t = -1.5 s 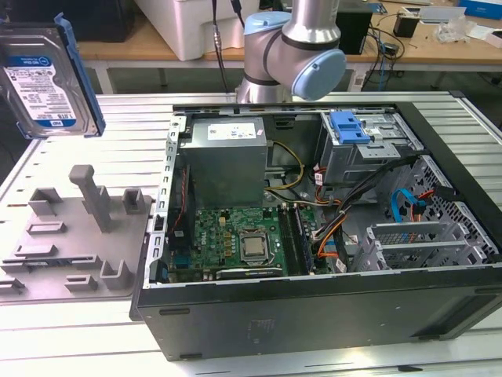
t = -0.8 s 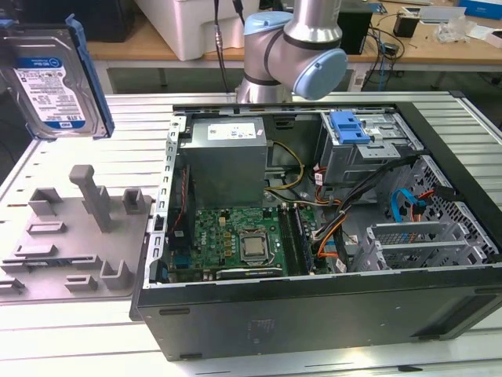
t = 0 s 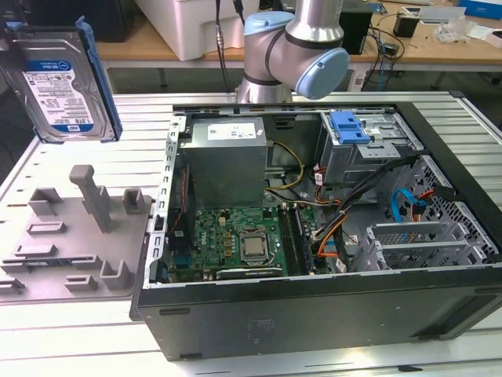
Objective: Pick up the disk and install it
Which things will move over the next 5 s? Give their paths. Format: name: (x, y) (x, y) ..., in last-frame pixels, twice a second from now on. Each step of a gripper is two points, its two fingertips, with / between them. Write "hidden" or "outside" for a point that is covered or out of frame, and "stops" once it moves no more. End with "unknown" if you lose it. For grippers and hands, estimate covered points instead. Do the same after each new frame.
hard disk in blue caddy: (63, 84) (70, 85) (78, 85) (85, 86) (93, 86) (100, 87) (108, 88) (118, 90) (129, 94) (140, 97) (153, 101)
gripper: (26, 63)/(16, 74) (32, 64)/(23, 75) (38, 64)/(29, 75) (46, 64)/(37, 75) (55, 64)/(47, 75) (68, 64)/(60, 75) (76, 64)/(69, 75) (84, 67)/(77, 78) (94, 70)/(88, 82) (107, 73)/(101, 85) (120, 76)/(115, 89)

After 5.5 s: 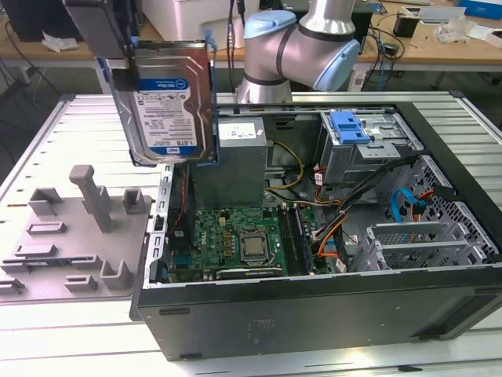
hard disk in blue caddy: (166, 104) (182, 107) (197, 110) (212, 112) (232, 114) (249, 116) (269, 120) (296, 124) (304, 125) (308, 126) (311, 126)
gripper: (135, 79)/(131, 92) (152, 82)/(148, 95) (167, 85)/(165, 98) (182, 87)/(180, 100) (201, 89)/(200, 103) (218, 91)/(218, 105) (236, 93)/(237, 108) (266, 97)/(270, 111) (282, 98)/(286, 113) stops

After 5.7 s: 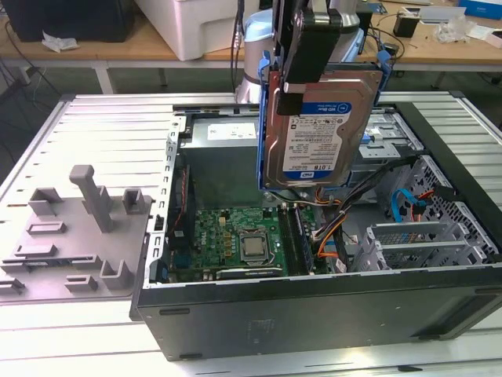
hard disk in blue caddy: (316, 126) (319, 127) (322, 127) (328, 129) (333, 131) (339, 132) (344, 134) (355, 137) (366, 141) (379, 145) (393, 152)
gripper: (283, 98)/(288, 113) (286, 99)/(291, 114) (289, 99)/(294, 114) (290, 99)/(295, 114) (295, 100)/(300, 115) (302, 101)/(307, 116) (311, 104)/(317, 120) (320, 109)/(327, 125) (334, 111)/(342, 127) (347, 113)/(356, 130) (358, 121)/(368, 139)

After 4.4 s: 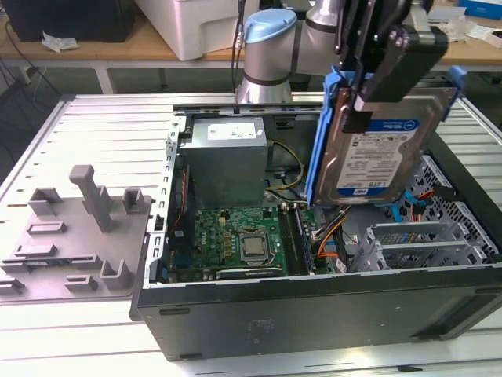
hard disk in blue caddy: (376, 143) (390, 151) (405, 156) (422, 159) (440, 163) (458, 166) (465, 168) (467, 170) (467, 173) (466, 176) (466, 178)
gripper: (345, 113)/(354, 129) (356, 119)/(366, 137) (370, 125)/(381, 144) (389, 127)/(401, 146) (412, 130)/(425, 149) (427, 132)/(442, 152) (435, 134)/(451, 154) (436, 137)/(451, 157) (435, 140)/(451, 159) (435, 143)/(450, 163) (435, 147)/(450, 166)

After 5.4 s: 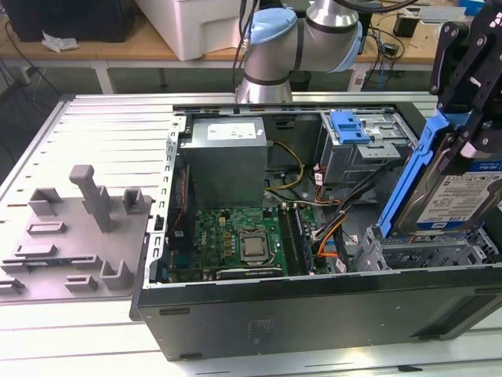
hard disk in blue caddy: (466, 181) (464, 180) (462, 179) (462, 178) (461, 179) (460, 180) (459, 181) (458, 182) stops
gripper: (435, 148)/(449, 168) (433, 149)/(448, 168) (430, 148)/(444, 167) (431, 147)/(445, 166) (430, 149)/(443, 167) (428, 150)/(442, 169) (427, 151)/(441, 170) (426, 153)/(440, 171) stops

